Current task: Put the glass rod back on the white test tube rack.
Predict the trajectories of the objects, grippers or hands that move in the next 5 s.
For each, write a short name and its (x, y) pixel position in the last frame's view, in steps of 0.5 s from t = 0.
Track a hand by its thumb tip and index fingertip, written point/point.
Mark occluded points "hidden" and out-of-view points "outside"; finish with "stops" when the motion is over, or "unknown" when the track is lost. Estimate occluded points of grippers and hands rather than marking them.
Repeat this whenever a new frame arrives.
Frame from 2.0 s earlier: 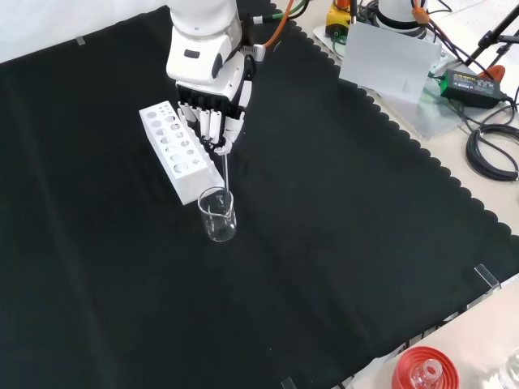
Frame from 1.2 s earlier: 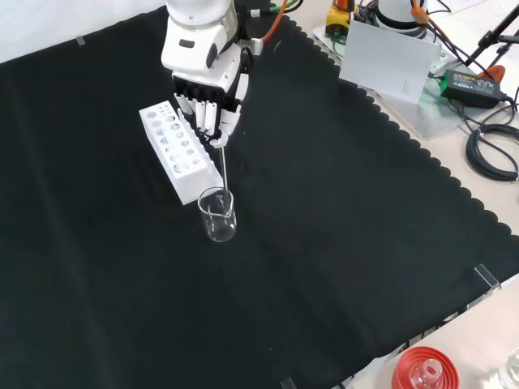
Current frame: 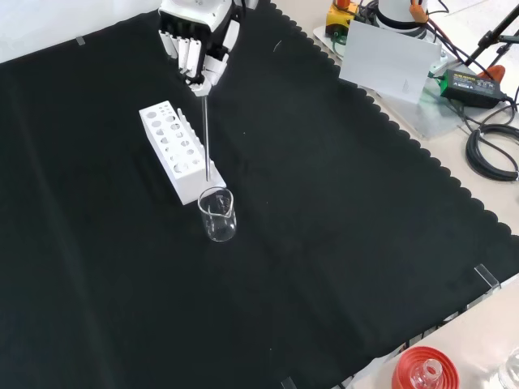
glass rod: (206, 130) (201, 122) (180, 86) (171, 67) (177, 67) (181, 68) (184, 75) (190, 81) (194, 86) (197, 92) (198, 100)
white five-fingered robot hand: (205, 88)/(199, 91) (200, 76)/(193, 79) (178, 36)/(170, 40) (170, 15)/(162, 19) (175, 17)/(167, 20) (179, 19)/(172, 23) (181, 28)/(174, 31) (186, 36)/(179, 39) (190, 42)/(183, 45) (193, 49)/(186, 52) (194, 57)/(187, 61)

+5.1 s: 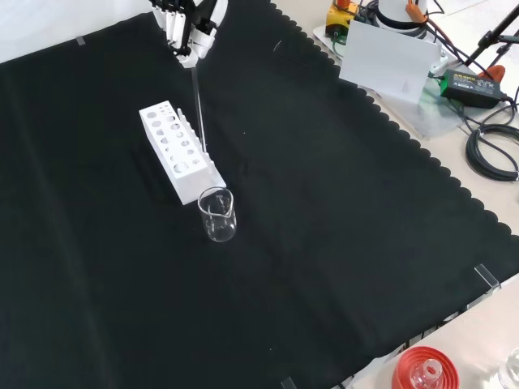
glass rod: (199, 101) (196, 108) (193, 112) (182, 107) (182, 104) (183, 104) (184, 106) (187, 110) (189, 115) (188, 120) (187, 125)
white five-fingered robot hand: (194, 59)/(187, 62) (190, 66)/(184, 69) (187, 71)/(180, 74) (175, 67)/(169, 70) (175, 63)/(169, 66) (176, 64)/(169, 67) (178, 66)/(171, 69) (180, 70)/(173, 73) (181, 74)/(174, 77) (180, 79)/(173, 82) (178, 85)/(172, 88)

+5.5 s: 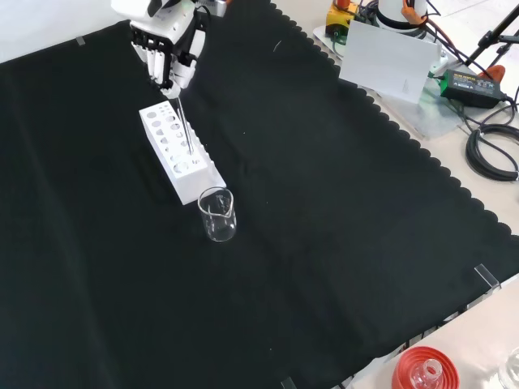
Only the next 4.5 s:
white five-fingered robot hand: (177, 91)/(170, 93) (177, 102)/(170, 104) (177, 112)/(170, 114) (176, 118)/(170, 120) (176, 117)/(169, 119) (177, 108)/(164, 113) (181, 96)/(155, 108) (184, 83)/(148, 101) (182, 67)/(145, 82) (180, 51)/(143, 64)

